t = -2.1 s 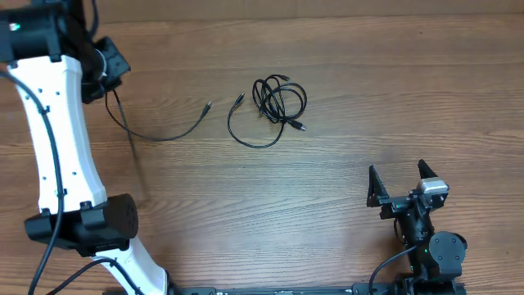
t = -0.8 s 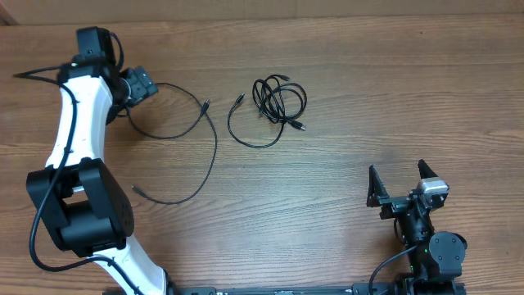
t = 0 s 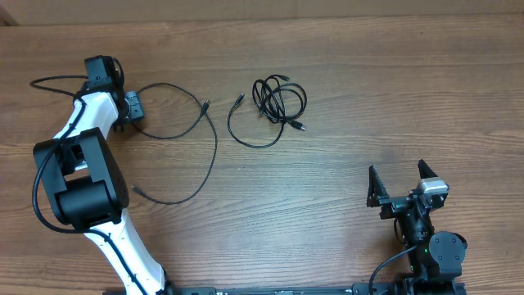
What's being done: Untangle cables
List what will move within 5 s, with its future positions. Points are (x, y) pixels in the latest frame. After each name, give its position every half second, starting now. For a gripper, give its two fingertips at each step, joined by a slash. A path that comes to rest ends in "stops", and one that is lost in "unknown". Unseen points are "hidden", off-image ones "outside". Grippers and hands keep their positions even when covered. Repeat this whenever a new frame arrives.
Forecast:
robot's left gripper: (115, 119)/(135, 113) (120, 130)/(120, 130) (58, 4)/(58, 4) (77, 88)/(111, 65) (118, 134)/(141, 122) (115, 133)/(133, 125) (121, 137)/(132, 131) (117, 142)/(125, 137) (120, 142)/(120, 142) (92, 75)/(92, 75) (87, 87)/(117, 72)

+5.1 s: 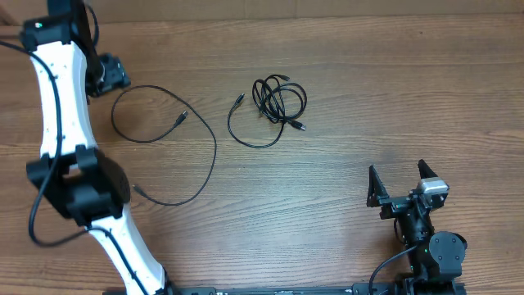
loose black cable: (166, 142) (166, 142) (166, 142) (165, 138) (160, 124) (169, 128) stops
robot's left gripper: (91, 106)/(121, 92) (93, 113)/(113, 106) (110, 106)/(128, 102) (114, 112)/(114, 112) (85, 39)/(85, 39) (52, 42)/(74, 28) (129, 88)/(157, 71) (189, 95)/(227, 80) (202, 107)/(241, 98) (199, 107)/(230, 99) (192, 130)/(220, 123)

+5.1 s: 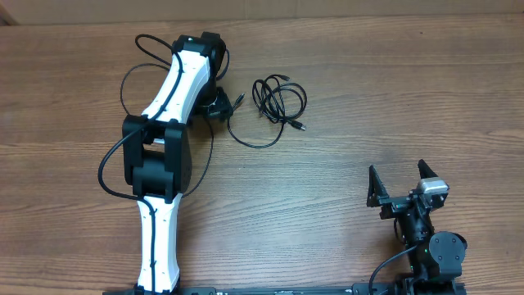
robot's left gripper: (193, 128)/(220, 121) (193, 118)/(215, 110) (197, 119)/(212, 112) (202, 121)/(202, 121) (200, 121)/(200, 121) (201, 101)/(201, 101) (205, 120)/(206, 120) (193, 118)/(207, 113) (190, 119)/(202, 115) (197, 121)/(209, 117) (197, 111)/(213, 105)

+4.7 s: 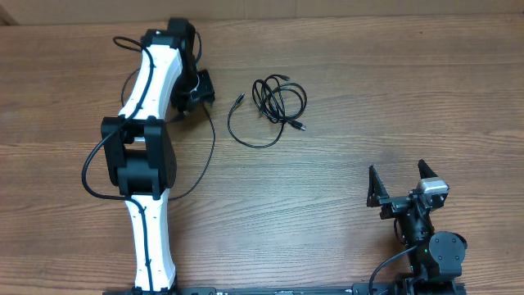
loose black cable: (169, 129) (169, 129) (168, 130) (169, 119) (170, 97) (179, 104) stops
coiled black cable bundle: (272, 107) (272, 107) (272, 107) (272, 107) (272, 107) (271, 109) (271, 109) (271, 109) (271, 109) (272, 109) (284, 99)
robot's left gripper: (196, 110)/(212, 104) (198, 113)/(212, 108) (201, 112)/(202, 112) (199, 118)/(199, 118) (195, 43)/(195, 43) outside (188, 62)/(209, 56) (213, 102)/(231, 100) (220, 110)/(239, 113) (234, 117)/(240, 118) (247, 115)/(247, 115)

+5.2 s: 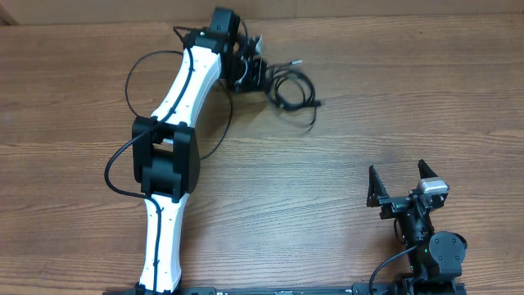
loose black cable: (181, 106) (181, 106) (181, 106) (181, 106) (181, 106) (181, 106) (179, 107) (183, 90) (187, 94) stops
robot's left gripper: (268, 92)/(268, 92) (259, 84)/(278, 78) (193, 94)/(217, 88) (198, 91)/(229, 85) (206, 93)/(234, 88) (220, 102)/(239, 99) (227, 102)/(227, 102) (235, 56)/(235, 56) (205, 13)/(207, 13) (199, 65)/(231, 57) (233, 81)/(260, 78)

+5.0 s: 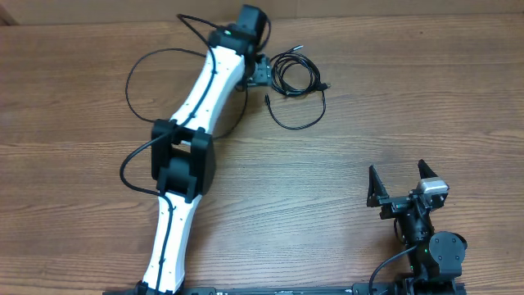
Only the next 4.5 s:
loose black cable: (187, 95) (185, 100) (183, 105) (181, 111) stops
robot's left gripper: (233, 81)/(260, 78) (230, 101)/(248, 101) (233, 117)/(237, 117) (227, 143)/(227, 143) (228, 88)/(250, 88) (229, 104)/(251, 100) (211, 104)/(233, 98) (204, 97)/(225, 87) (205, 107)/(225, 98) (208, 107)/(223, 101)

